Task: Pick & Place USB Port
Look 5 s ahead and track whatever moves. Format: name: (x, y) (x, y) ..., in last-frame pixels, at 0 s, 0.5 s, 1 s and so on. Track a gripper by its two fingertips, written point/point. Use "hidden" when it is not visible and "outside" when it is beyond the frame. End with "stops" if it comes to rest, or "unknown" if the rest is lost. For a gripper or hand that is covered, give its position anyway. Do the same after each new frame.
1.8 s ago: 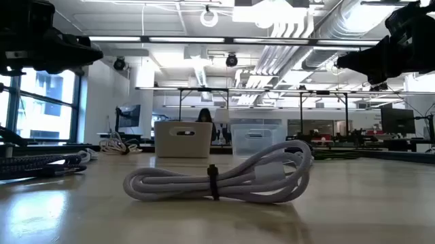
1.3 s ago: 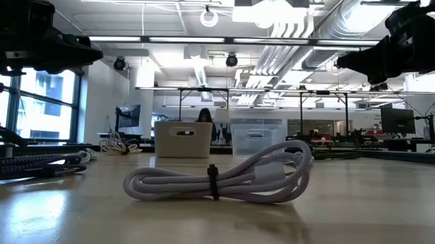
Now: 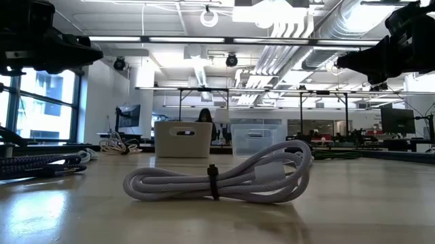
robot's right gripper: (338, 63)/(338, 63) (338, 60)/(338, 60) (337, 42)/(337, 43) (327, 15)/(330, 15) (321, 17)/(324, 16) (302, 62)/(305, 62) (314, 97)/(312, 95) (335, 119)/(326, 118) (337, 140)/(328, 137) (329, 142)/(320, 139) (326, 143)/(318, 140)

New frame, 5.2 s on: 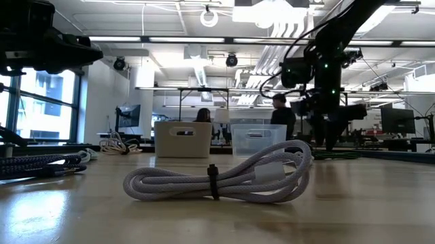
dark green cable bundle: (331, 155) (331, 155) (335, 155) (338, 149) (335, 136) (333, 122) (318, 102) (286, 72) (254, 42) (225, 20) (203, 9)
robot's left gripper: (99, 59)/(99, 59) (99, 59)/(99, 59) (99, 59)/(99, 59) (98, 59)/(98, 59) (98, 58)/(98, 58) (92, 54)/(92, 54) (101, 51)/(101, 51) (113, 58)/(113, 58) (114, 24)/(111, 24) (149, 11)/(143, 10) (176, 5)/(167, 4)
robot's right gripper: (329, 150)/(320, 147) (325, 163)/(318, 160) (320, 159)/(319, 158) (329, 149)/(328, 148) (320, 113)/(320, 112) (315, 107)/(314, 107) (310, 106)/(310, 105) (274, 63)/(274, 63) (253, 26)/(252, 26) outside outside

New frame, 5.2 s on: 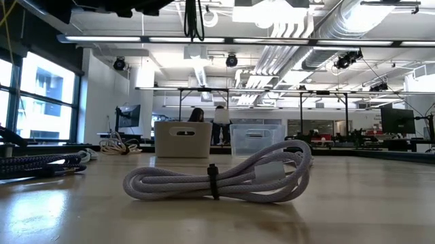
dark green cable bundle: (194, 5) (190, 6) (185, 7) (184, 7) (188, 10) (178, 20) (160, 40) (168, 72) (176, 104) (180, 120) (181, 122)
robot's left gripper: outside outside outside outside outside (187, 29)/(187, 29) (154, 61)/(153, 62) (166, 78)/(166, 79) (172, 107)/(171, 108) (176, 117)/(175, 118) (177, 112)/(175, 113)
robot's right gripper: outside outside outside outside outside outside outside outside (236, 5)/outside (238, 16)/(242, 11) (238, 19)/(242, 14)

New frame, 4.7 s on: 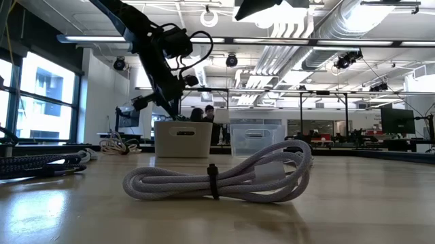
robot's left gripper: (176, 116)/(175, 117) (177, 111)/(176, 112) (180, 107)/(175, 110) (181, 107)/(172, 113) (185, 109)/(176, 115) (183, 108)/(177, 114) (183, 115)/(176, 121) (188, 108)/(181, 113) (186, 99)/(179, 103) (148, 106)/(137, 105) (143, 104)/(132, 101)
robot's right gripper: (237, 18)/(242, 13) (237, 19)/(242, 14) (237, 20)/(240, 15) (239, 21)/(242, 17) (242, 25)/(245, 20) (243, 26)/(246, 22) (244, 29)/(247, 25) (245, 29)/(248, 25) (251, 36)/(252, 31) (292, 49)/(278, 52) (310, 83)/(291, 84)

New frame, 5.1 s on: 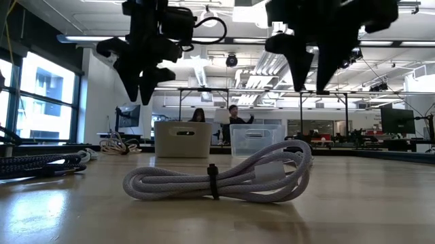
small white cable bundle: (293, 162) (293, 162) (293, 162) (293, 162) (293, 162) (293, 162) (294, 162) (297, 161) (297, 161) (300, 161) (310, 161)
robot's left gripper: (143, 104)/(132, 101) (131, 103)/(119, 99) (94, 81)/(81, 75) (94, 75)/(81, 73) (117, 66)/(106, 66) stops
robot's right gripper: (320, 91)/(300, 92) (331, 122)/(308, 122) (327, 125)/(305, 125) (324, 155)/(303, 149) (313, 157)/(292, 151) (313, 158)/(294, 153) (301, 155)/(300, 155) (297, 154)/(297, 153) (294, 152)/(294, 152) (296, 154)/(291, 152) (316, 151)/(301, 144)

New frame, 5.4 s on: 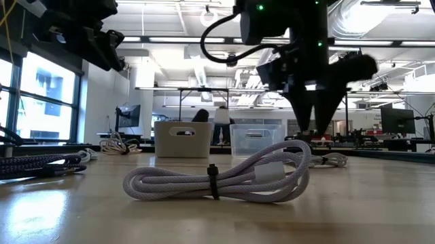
small white cable bundle: (317, 161) (317, 161) (318, 161) (316, 158) (281, 111) (243, 75) (252, 97) (252, 133) (252, 146) stops
robot's left gripper: (119, 70)/(109, 70) (118, 81)/(107, 81) (118, 81)/(107, 81) (124, 77)/(115, 77) (134, 73)/(129, 75) (137, 69)/(134, 71) (130, 76)/(126, 78) (128, 77)/(124, 79) (125, 97)/(119, 100) (131, 78)/(129, 82) (116, 103)/(109, 108)
robot's right gripper: (323, 133)/(308, 129) (327, 145)/(311, 143) (321, 167)/(306, 162) (309, 169)/(307, 168) (280, 108)/(279, 107) (240, 77)/(241, 77) (248, 95)/(248, 95) (248, 106)/(255, 106) (228, 91)/(231, 98) (237, 79)/(231, 89) (238, 81)/(231, 89)

